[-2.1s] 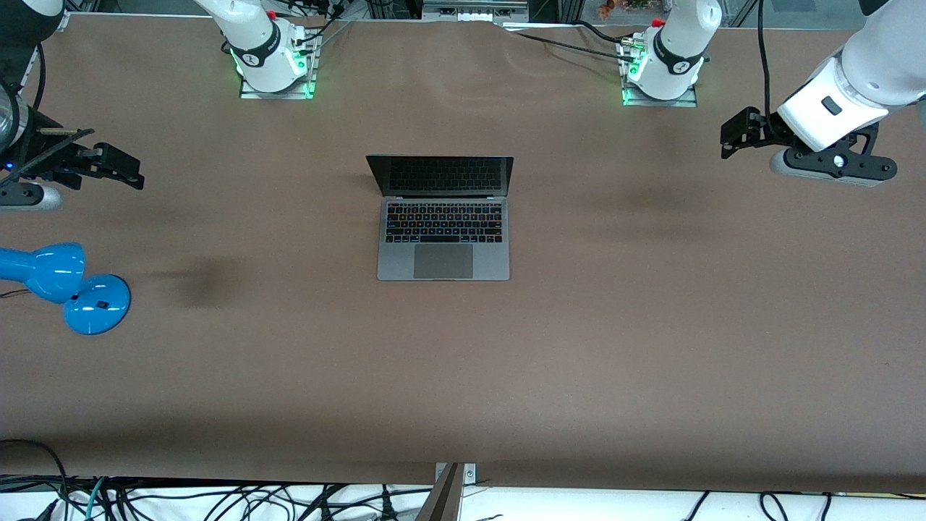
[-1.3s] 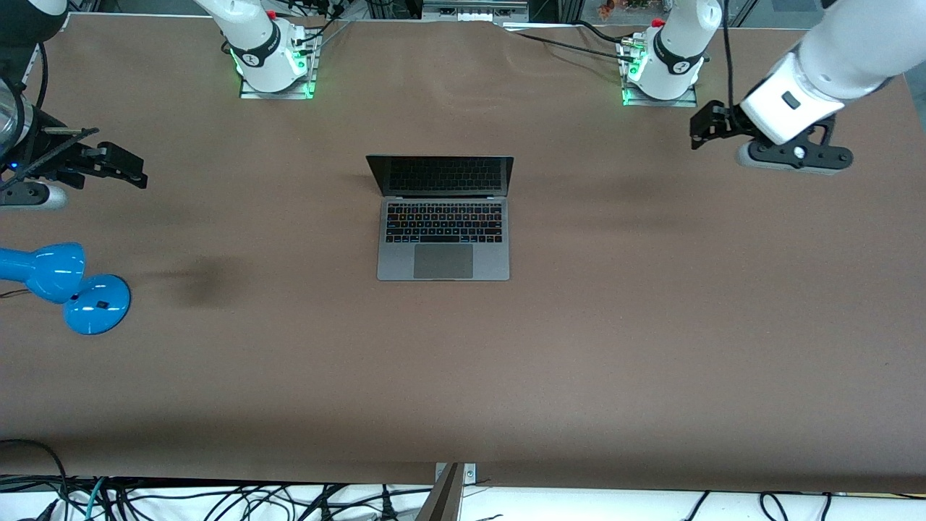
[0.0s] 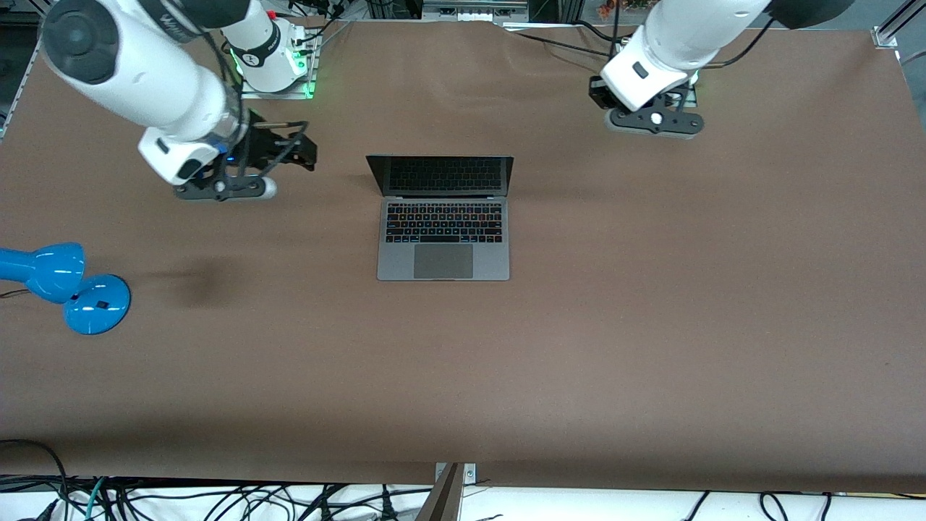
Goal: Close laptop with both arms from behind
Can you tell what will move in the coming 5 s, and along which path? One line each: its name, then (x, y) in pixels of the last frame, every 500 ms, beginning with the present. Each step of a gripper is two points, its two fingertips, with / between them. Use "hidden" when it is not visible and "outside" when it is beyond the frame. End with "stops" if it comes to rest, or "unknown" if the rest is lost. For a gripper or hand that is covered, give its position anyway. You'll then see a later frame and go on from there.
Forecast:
grey laptop: (443, 217) (443, 217) (443, 217) (443, 217) (443, 217) (443, 218) (443, 220) (443, 223) (443, 226) (443, 231) (443, 236)
robot's left gripper: (611, 115)/(611, 115) (569, 122)/(569, 122) (529, 128)/(530, 128) (519, 138)/(519, 138) (508, 142)/(508, 142) (504, 149)/(505, 149) (504, 156)/(504, 156) (504, 162)/(505, 162) (504, 164)/(504, 164) (504, 176)/(504, 176) (507, 190)/(507, 190)
robot's right gripper: (267, 168)/(310, 166) (347, 156)/(357, 157) (380, 158)/(388, 158) (370, 137)/(378, 137) (372, 135)/(373, 135) (374, 141)/(374, 141) (375, 155)/(375, 155) (374, 160)/(375, 160) (374, 171)/(374, 171) (375, 180)/(375, 180) (381, 191)/(381, 191)

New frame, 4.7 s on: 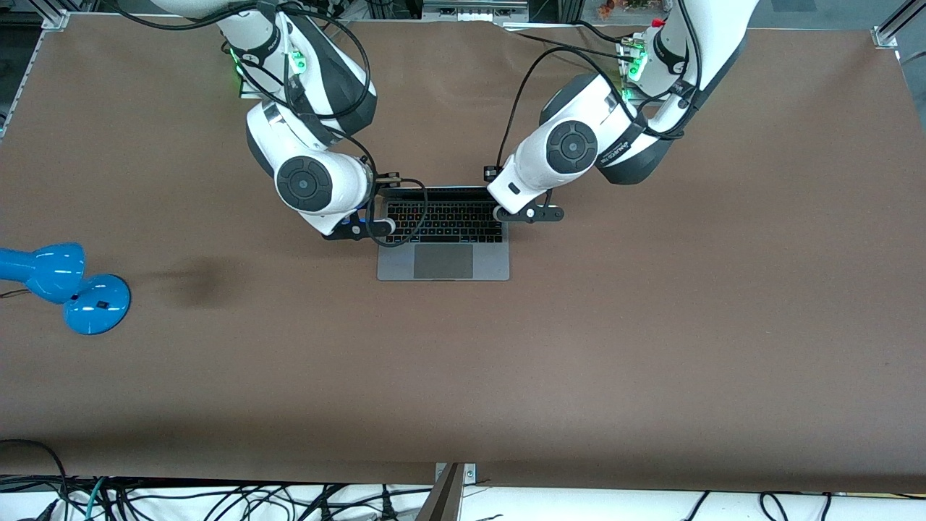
robot's left gripper: (504, 180)/(505, 180) (508, 194)/(508, 194) (509, 203)/(510, 203) (507, 211)/(508, 211) (509, 222)/(509, 222) (510, 233)/(510, 233) (507, 245)/(508, 245) (509, 255)/(510, 255) (508, 263)/(508, 263) stops
robot's right gripper: (376, 183)/(377, 183) (378, 194)/(379, 194) (376, 206)/(376, 206) (376, 221)/(377, 221) (379, 231)/(379, 231) (378, 244)/(378, 244) (379, 252)/(379, 252) (379, 261)/(380, 261) (382, 266)/(382, 266) (384, 271)/(385, 271) (385, 274)/(386, 274)

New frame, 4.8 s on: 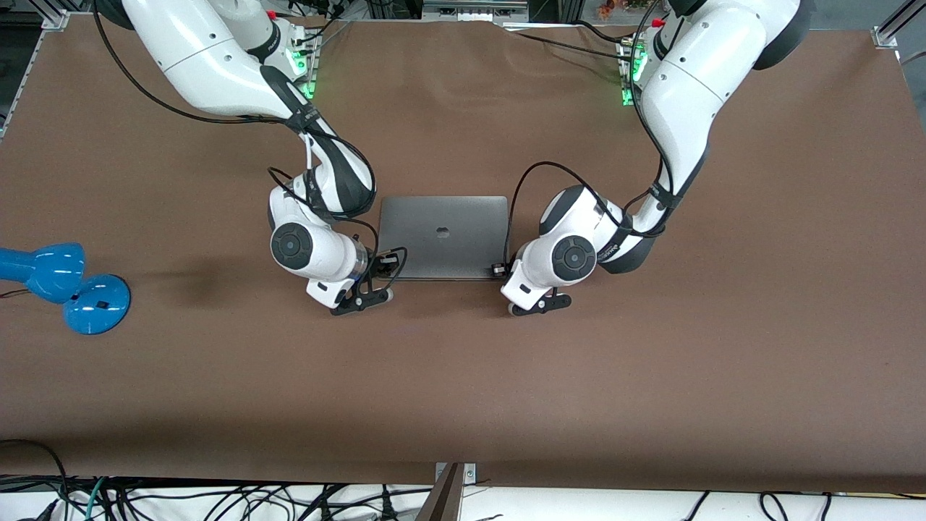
robot's left gripper: (509, 269)/(510, 269) (505, 271)/(505, 271) (505, 271)/(505, 271) (509, 277)/(511, 276) (521, 261)/(553, 257) (534, 228)/(576, 225) (564, 209)/(607, 209) (632, 181)/(679, 183) (656, 165)/(707, 168) (713, 165)/(772, 166) (780, 152)/(847, 153)
robot's right gripper: (385, 273)/(386, 273) (386, 276)/(386, 276) (386, 277)/(386, 276) (386, 278)/(386, 278) (386, 277)/(386, 277) (373, 283)/(390, 277) (318, 269)/(344, 262) (217, 247)/(262, 241) (134, 227)/(194, 225) (88, 203)/(147, 207) (63, 171)/(124, 178)

